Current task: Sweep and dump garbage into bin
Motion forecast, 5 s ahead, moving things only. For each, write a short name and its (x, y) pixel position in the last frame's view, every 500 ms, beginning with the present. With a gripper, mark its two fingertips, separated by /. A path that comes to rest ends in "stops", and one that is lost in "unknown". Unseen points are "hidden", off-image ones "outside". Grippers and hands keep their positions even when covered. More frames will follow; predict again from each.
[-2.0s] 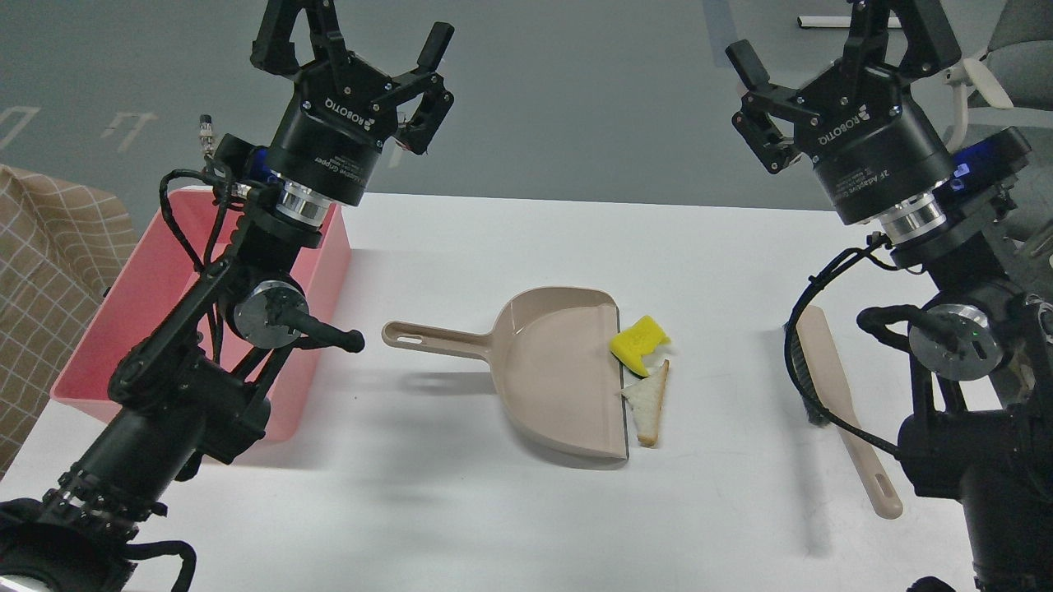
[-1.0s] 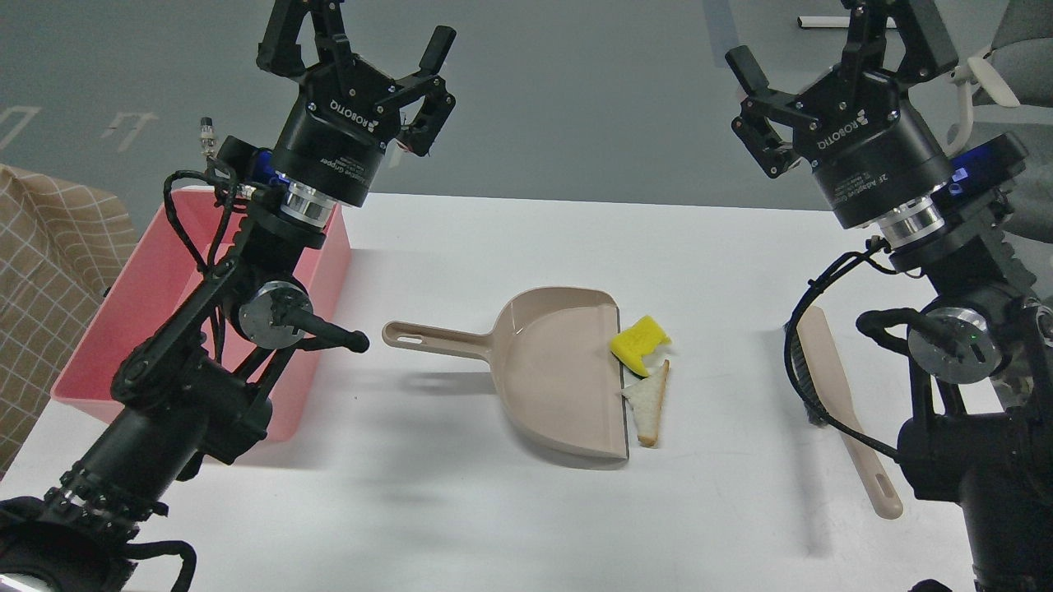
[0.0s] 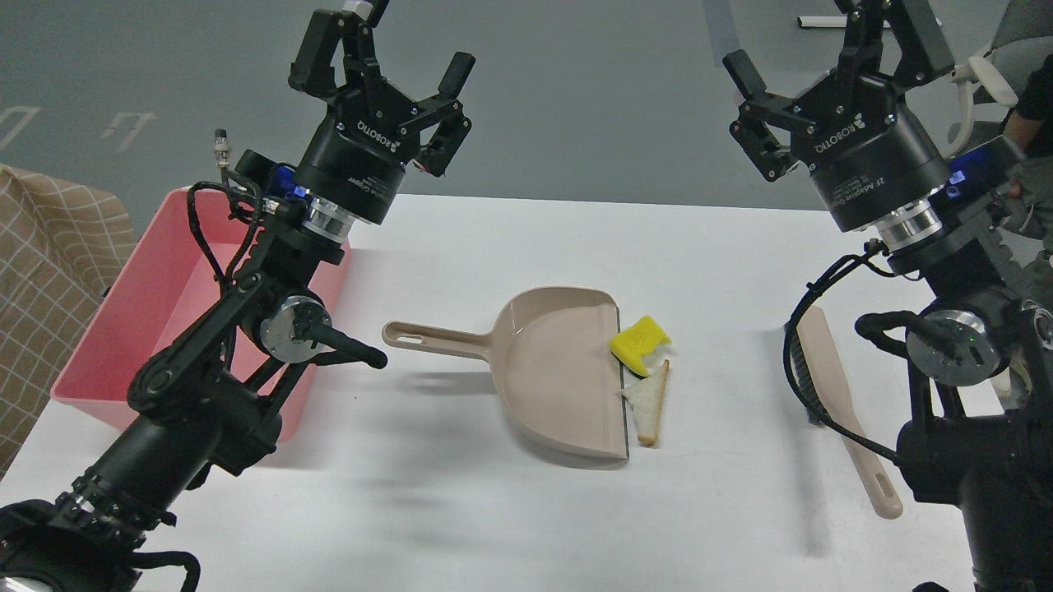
robot's left gripper: outside/(468, 50) (426, 13)/(468, 79) (418, 91)/(436, 147) (407, 200)/(425, 253) (390, 246)/(408, 295) (379, 287)/(398, 333) (397, 326)/(406, 370) (422, 340)/(422, 382) (462, 324)/(457, 364) (451, 316)/(441, 354) (460, 295)/(451, 333)
robot's right gripper: outside/(738, 48) outside/(738, 50) outside/(739, 55) outside/(738, 63) outside/(739, 71) outside/(740, 78) stops

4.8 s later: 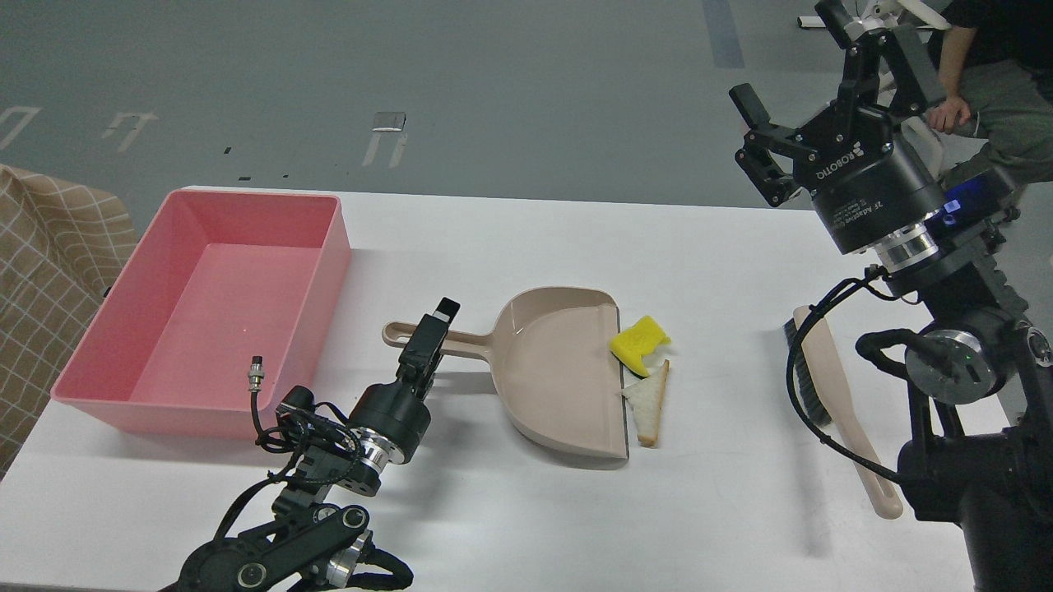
robot's left gripper: (455, 301)/(446, 340) (474, 305)/(462, 341) (467, 310)/(457, 333) (470, 320)/(462, 338) (471, 322)/(465, 333) (470, 322)/(466, 329) (472, 321)/(468, 328) (475, 318)/(472, 325) (476, 316)/(472, 323) (478, 307)/(474, 315) (474, 301)/(470, 308)
robot's right gripper: (828, 2)/(743, 81) (829, 3)/(744, 82) (828, 4)/(743, 83) (828, 3)/(743, 82) (829, 16)/(745, 94) (864, 13)/(777, 90) outside/(904, 53) (977, 73)/(1011, 92) (929, 253)/(981, 254) (834, 391)/(884, 379) (852, 407)/(901, 393)

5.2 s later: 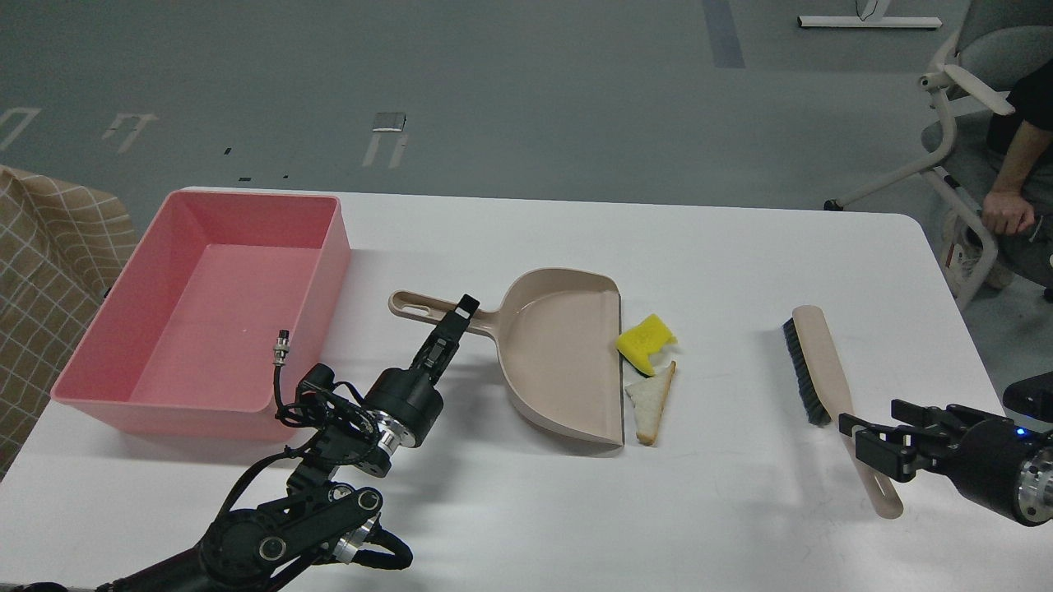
beige hand brush: (834, 398) (834, 398) (834, 398) (836, 400) (836, 403) (835, 401) (826, 398) (787, 387) (744, 397) (688, 388) (637, 358)
yellow sponge piece: (645, 342) (645, 342) (646, 342) (650, 342) (653, 344) (654, 344) (655, 344) (655, 344) (655, 344) (626, 341) (553, 332)
triangular bread slice: (652, 401) (652, 401) (652, 401) (655, 401) (656, 401) (658, 402) (660, 403) (660, 403) (660, 403) (640, 402) (586, 398)
robot's left gripper: (475, 300)/(471, 307) (476, 299)/(472, 307) (477, 299)/(473, 307) (481, 299)/(476, 307) (481, 299)/(476, 307) (481, 303)/(477, 310) (495, 309)/(490, 316) stops
robot's right gripper: (843, 421)/(889, 408) (828, 424)/(875, 416) (814, 429)/(860, 424) (820, 438)/(853, 436) (838, 437)/(844, 437) (841, 438)/(847, 438) (832, 434)/(832, 434) (787, 421)/(787, 421) (746, 434)/(746, 434) (681, 424)/(681, 424) (627, 396)/(627, 396)

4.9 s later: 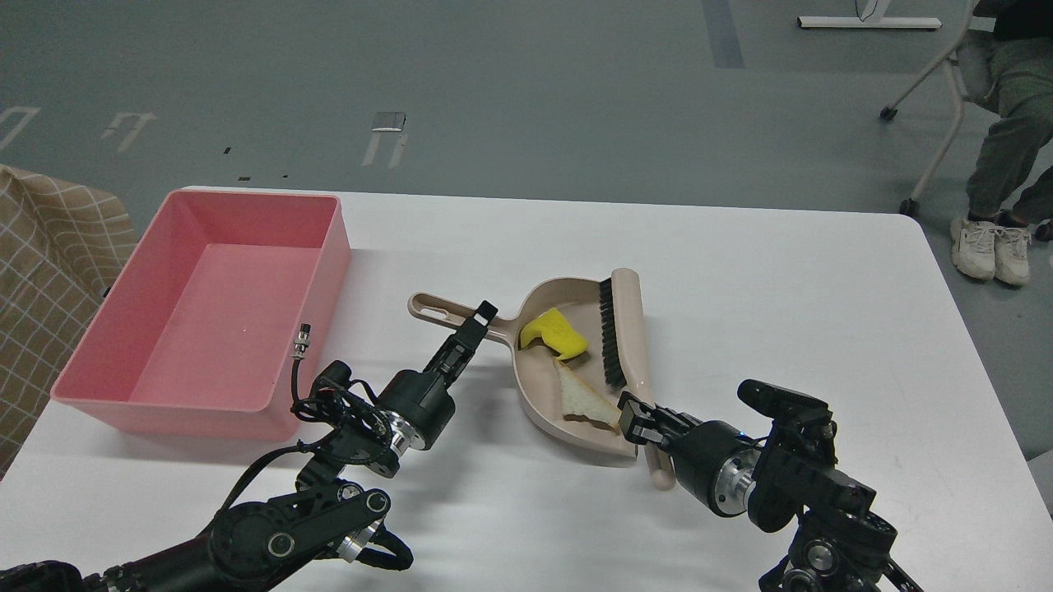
beige dustpan: (561, 357) (560, 356) (557, 345) (559, 299) (555, 244) (513, 222) (470, 199) (399, 192) (320, 188) (241, 200) (187, 190)
beige hand brush: (630, 363) (698, 312) (760, 287) (781, 297) (785, 300) (785, 303) (785, 305) (789, 306) (797, 309) stops
yellow sponge piece: (553, 332) (552, 331) (549, 320) (546, 281) (544, 229) (504, 207) (465, 184) (395, 178) (318, 173) (241, 186) (187, 175)
triangular bread slice: (586, 398) (585, 397) (585, 385) (588, 338) (587, 284) (545, 264) (502, 245) (430, 238) (350, 233) (272, 242) (224, 231)
robot's left gripper: (495, 306)/(489, 313) (494, 308)/(489, 314) (485, 300)/(485, 300) (478, 270)/(478, 271) (481, 205)/(481, 206) (426, 176)/(426, 177) (385, 153)/(385, 154) (312, 152)/(313, 155) (234, 142)/(236, 146) (136, 159)/(137, 165) (77, 144)/(79, 150)
robot's right gripper: (627, 400)/(627, 400) (672, 342)/(672, 342) (755, 322)/(755, 322) (771, 332)/(771, 332) (774, 336)/(774, 336) (776, 338)/(776, 338) (775, 343)/(775, 343) (777, 341)/(777, 341) (785, 345)/(785, 345) stops

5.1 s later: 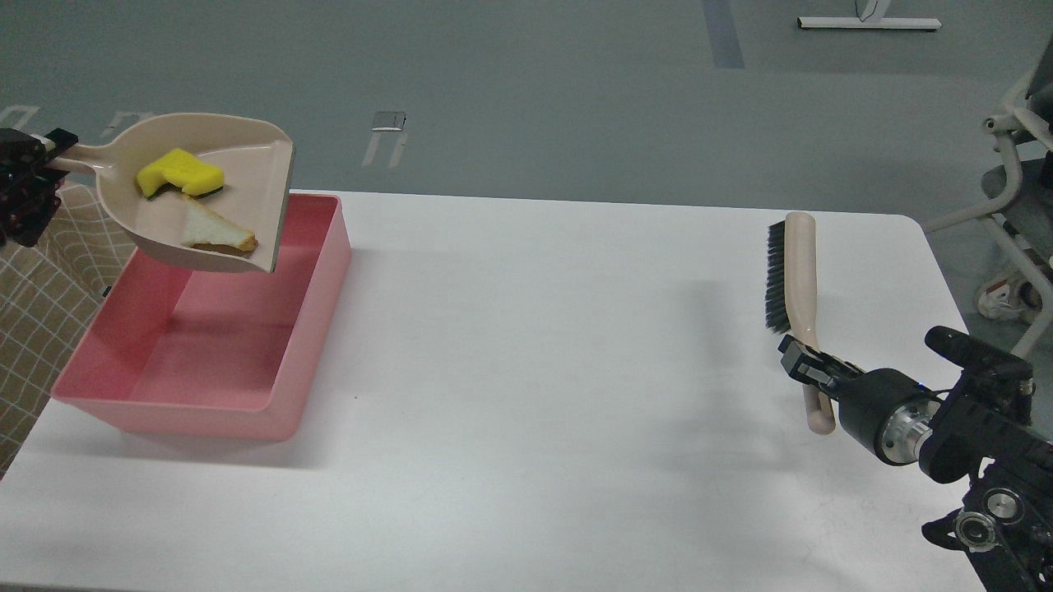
beige dustpan: (179, 187) (159, 171) (160, 170) (155, 162) (137, 152) (119, 142) (122, 131) (122, 130) (132, 117) (205, 101) (309, 117)
yellow sponge piece: (179, 173) (156, 155) (159, 151) (193, 173) (243, 218) (294, 262) stops
triangular bread slice: (217, 229) (194, 215) (196, 215) (190, 210) (171, 201) (152, 191) (189, 203) (268, 270) (286, 283) stops
robot's left gripper: (73, 141)/(75, 147) (39, 112)/(40, 116) (42, 111)/(42, 115) (49, 99)/(49, 103) (37, 86)/(36, 89) outside outside (8, 58)/(6, 61) outside (86, 12)/(85, 16) (238, 10)/(238, 15)

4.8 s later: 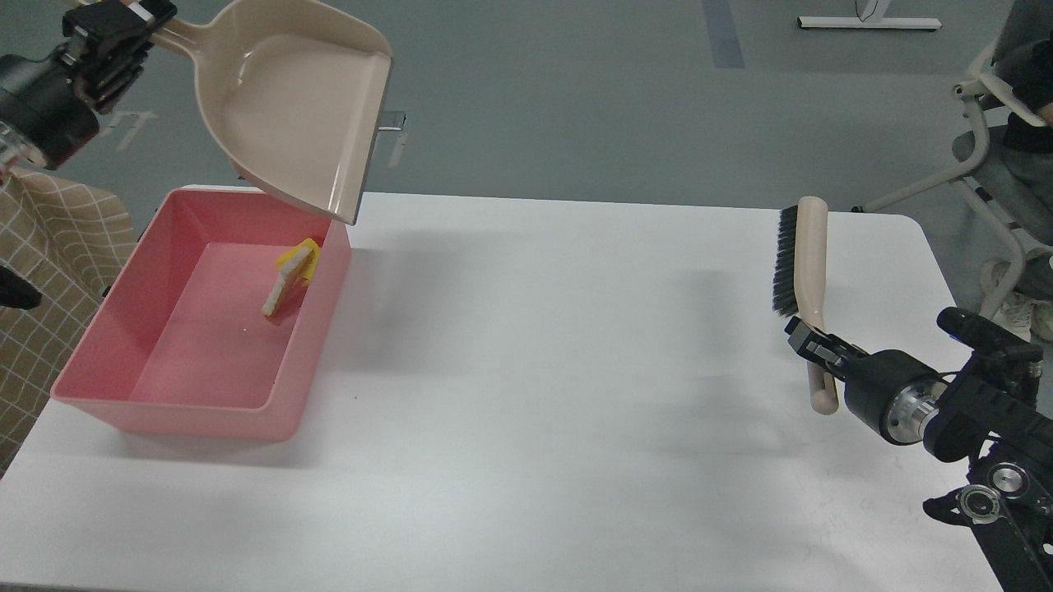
beige dustpan: (281, 95) (371, 165) (460, 235) (525, 269) (558, 276) (591, 282) (593, 298) (594, 318) (608, 329) (609, 340) (609, 340)
beige hand brush: (806, 291) (809, 296) (811, 301) (813, 305) (814, 310) (814, 315) (818, 331) (822, 351) (826, 368) (836, 381) (838, 384)
robot's left gripper: (181, 7)/(181, 11) (352, 68)/(351, 73) (440, 192)/(437, 196) (465, 189)/(461, 195) (505, 219)/(501, 227) (527, 224)/(523, 233) (528, 249)/(524, 258) (528, 263)/(524, 272) (551, 260)/(530, 301) (546, 265)/(526, 307) (508, 259)/(485, 296)
robot's right gripper: (795, 326)/(795, 326) (798, 325)/(798, 325) (801, 339)/(801, 339) (804, 339)/(804, 339) (803, 339)/(803, 339) (802, 346)/(802, 346) (810, 366)/(810, 366) (813, 384)/(813, 384) (807, 395)/(829, 407) stops

